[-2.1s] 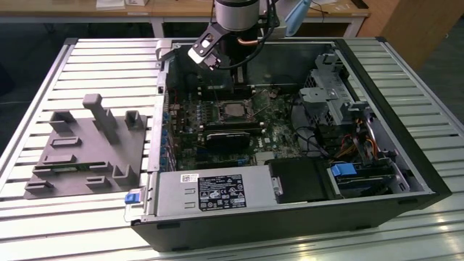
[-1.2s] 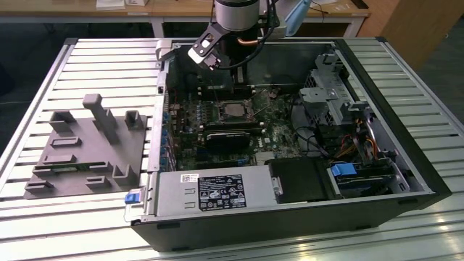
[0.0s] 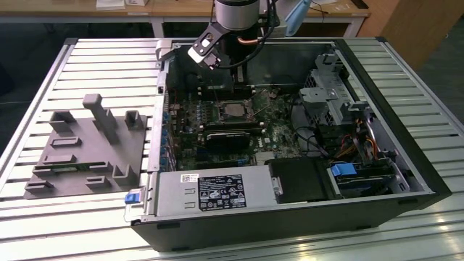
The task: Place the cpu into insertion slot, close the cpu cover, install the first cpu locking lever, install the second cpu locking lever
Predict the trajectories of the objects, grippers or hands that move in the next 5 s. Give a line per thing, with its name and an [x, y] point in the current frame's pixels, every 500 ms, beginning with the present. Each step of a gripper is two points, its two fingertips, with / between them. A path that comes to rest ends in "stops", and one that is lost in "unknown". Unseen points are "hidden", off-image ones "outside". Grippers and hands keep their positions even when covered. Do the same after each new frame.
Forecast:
gripper: [238, 96]/[238, 96] [239, 96]/[239, 96] [244, 96]/[244, 96] [250, 96]/[250, 96] [255, 95]/[255, 95] [260, 95]/[260, 95] [267, 95]/[267, 95] [272, 95]/[272, 95] [273, 96]/[273, 96] stops

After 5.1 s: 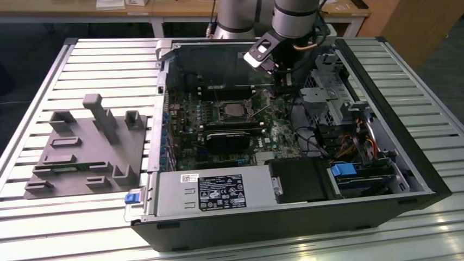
metal cpu locking lever: [260, 112] [260, 112] [260, 112] [260, 112] [258, 111] [257, 110] [255, 110] [253, 109] [252, 109] stops
gripper: [275, 99]/[275, 99] [275, 100]/[275, 100] [275, 100]/[275, 100] [272, 100]/[272, 100] [268, 101]/[268, 101] [268, 101]/[268, 101] [265, 101]/[265, 101] [261, 101]/[261, 101] [257, 101]/[257, 101] [254, 102]/[254, 102] [252, 102]/[252, 102]

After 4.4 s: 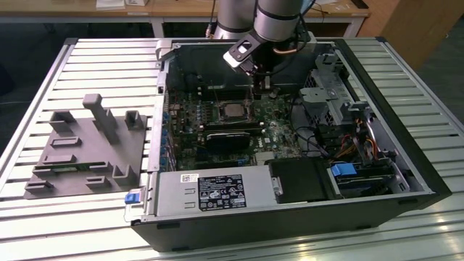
metal cpu locking lever: [250, 109] [249, 109] [248, 109] [247, 109] [246, 109] [245, 109] [244, 110] stops
gripper: [254, 102]/[254, 102] [253, 102]/[253, 102] [252, 102]/[252, 102] [250, 102]/[250, 102] [247, 102]/[247, 102] [245, 104]/[245, 104] [243, 105]/[243, 105] [241, 107]/[241, 107] [237, 108]/[237, 108] stops

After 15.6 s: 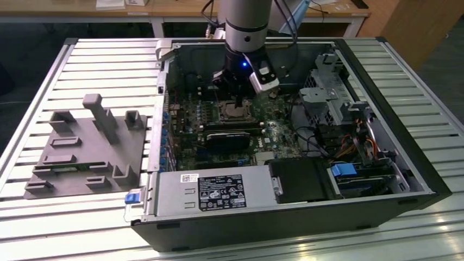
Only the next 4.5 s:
gripper: [238, 107]/[238, 107] [238, 105]/[238, 105] [238, 105]/[237, 105] [237, 105]/[237, 105] [237, 105]/[237, 105] [237, 105]/[237, 105] [233, 106]/[233, 106] [228, 106]/[228, 106] [223, 106]/[223, 106] [217, 106]/[217, 106]

